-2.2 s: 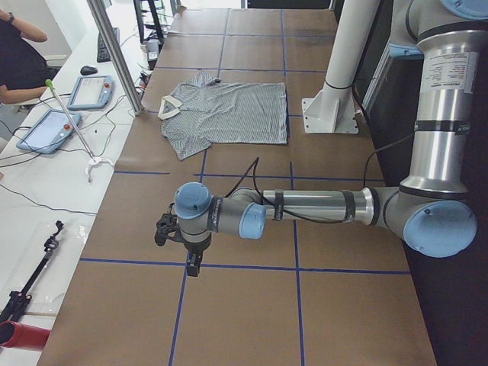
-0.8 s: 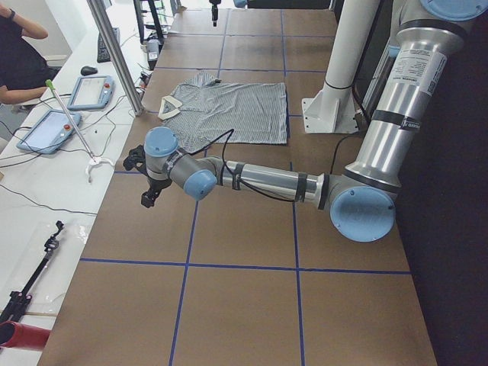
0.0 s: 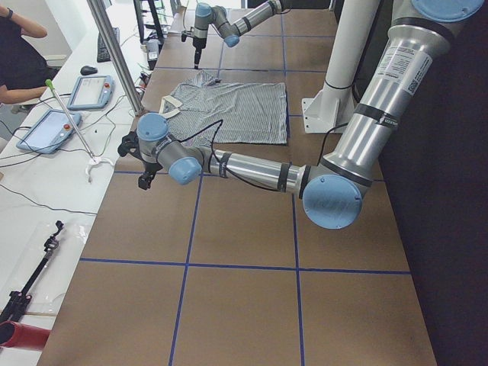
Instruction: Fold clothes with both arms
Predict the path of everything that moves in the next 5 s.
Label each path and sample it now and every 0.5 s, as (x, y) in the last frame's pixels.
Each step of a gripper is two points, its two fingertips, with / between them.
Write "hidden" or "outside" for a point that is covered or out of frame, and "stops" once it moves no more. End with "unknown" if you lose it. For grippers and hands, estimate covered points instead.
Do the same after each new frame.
robot's left gripper: (148, 186)/(161, 167) (148, 186)/(161, 167) (148, 187)/(161, 167) (148, 187)/(161, 168) (148, 187)/(160, 168) (147, 187)/(160, 167) (146, 187)/(159, 168) (145, 186)/(158, 167) (144, 183)/(157, 164) (152, 166)/(158, 146) (174, 153)/(175, 135)
robot's right gripper: (197, 70)/(198, 63) (203, 76)/(205, 68) (205, 77)/(206, 69) (205, 76)/(205, 72) (203, 73)/(203, 73) (201, 73)/(201, 73) (201, 83)/(201, 83) (188, 90)/(188, 89) (188, 93)/(188, 87) (194, 75)/(197, 67) (200, 60)/(204, 53)

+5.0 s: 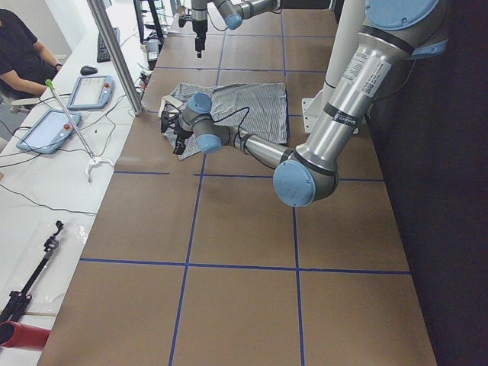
robot's left gripper: (175, 153)/(176, 135) (184, 159)/(182, 144) (184, 162)/(182, 148) (184, 163)/(182, 148) (183, 163)/(181, 150) (181, 158)/(180, 153) (180, 144)/(180, 144) (181, 119)/(181, 119) (181, 111)/(180, 110) (184, 110)/(180, 98) (197, 119)/(197, 104)
robot's right gripper: (200, 59)/(204, 52) (200, 55)/(204, 48) (200, 55)/(203, 48) (200, 55)/(203, 48) (200, 56)/(204, 49) (200, 56)/(204, 49) (201, 56)/(204, 49) (201, 56)/(204, 49) (201, 55)/(204, 48) (202, 55)/(205, 48) (220, 54)/(221, 48)

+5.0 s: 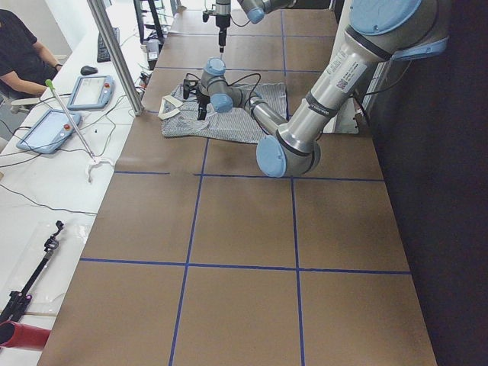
robot's left gripper: (199, 120)/(199, 104) (215, 119)/(218, 103) (223, 112)/(227, 95) (224, 111)/(228, 94) (224, 109)/(228, 92) (224, 108)/(228, 91) (225, 108)/(228, 91) (226, 110)/(229, 93) (236, 111)/(237, 94) stops
robot's right gripper: (221, 54)/(223, 48) (254, 70)/(255, 63) (274, 84)/(275, 77) (276, 89)/(278, 81) (278, 89)/(280, 81) (279, 89)/(281, 81) (279, 87)/(280, 86) (280, 84)/(280, 84) (280, 84)/(281, 82) (279, 88)/(282, 80) (279, 90)/(281, 81)

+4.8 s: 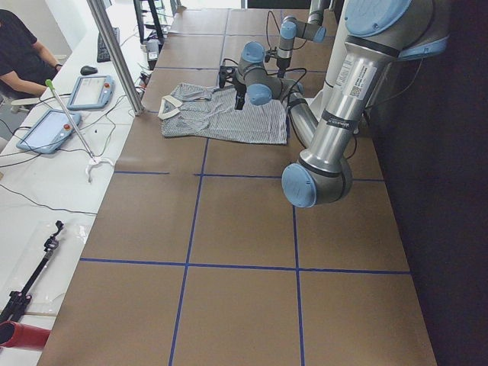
robot's left gripper: (237, 109)/(238, 92) (236, 108)/(237, 91) (235, 106)/(236, 88) (234, 106)/(236, 89) (253, 115)/(249, 98) (279, 133)/(271, 120) (286, 142)/(278, 130) (285, 146)/(277, 134) (285, 146)/(277, 135) (282, 144)/(279, 139) (281, 141)/(280, 140)

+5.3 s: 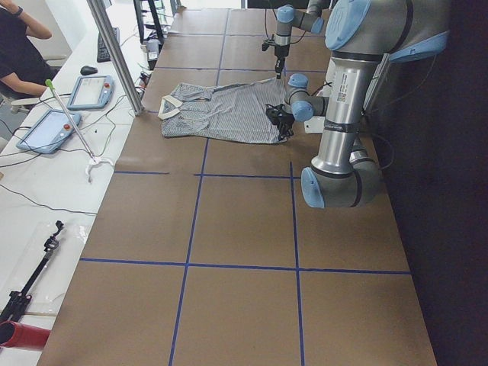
striped polo shirt: (227, 113) (231, 111) (236, 110) (240, 108) (242, 110) (242, 111) (233, 112) (225, 112) stops
robot's left gripper: (280, 140)/(280, 140) (280, 137)/(280, 137) (283, 130)/(283, 130) (299, 119)/(299, 119) (310, 108)/(310, 107) (281, 110)/(280, 109) (249, 117)/(249, 116) (224, 124)/(224, 124) (206, 134)/(206, 133) (200, 136)/(200, 135) (199, 137)/(199, 136)
robot's right gripper: (279, 80)/(279, 80) (279, 77)/(279, 77) (282, 72)/(282, 72) (296, 63)/(296, 63) (298, 61)/(298, 61) (269, 62)/(269, 62) (240, 60)/(240, 60) (217, 64)/(217, 64) (208, 72)/(209, 72) (203, 77)/(203, 77) (200, 78)/(200, 78)

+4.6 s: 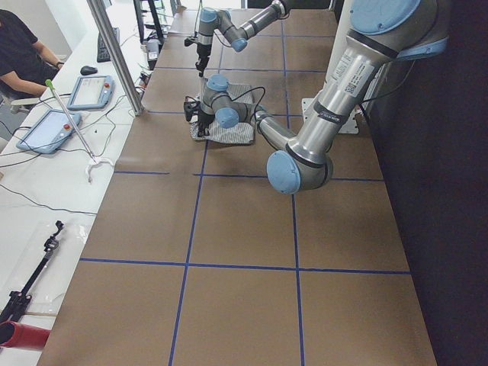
striped polo shirt: (223, 114) (223, 114) (223, 114) (223, 114) (223, 114) (223, 114) (223, 114) (223, 114) (223, 114) (230, 110) (238, 106)
robot's left gripper: (200, 136)/(200, 136) (199, 136)/(199, 136) (199, 134)/(199, 134) (198, 137)/(197, 126) (199, 132)/(197, 117) (200, 125)/(198, 109) stops
robot's right gripper: (202, 78)/(202, 78) (200, 79)/(200, 78) (200, 79)/(201, 78) (200, 78)/(204, 75) (211, 74)/(216, 70) (236, 80)/(240, 75) (246, 89)/(249, 83) (247, 92)/(250, 88) (247, 91)/(248, 88) (246, 88)/(246, 87) (259, 80)/(259, 80)

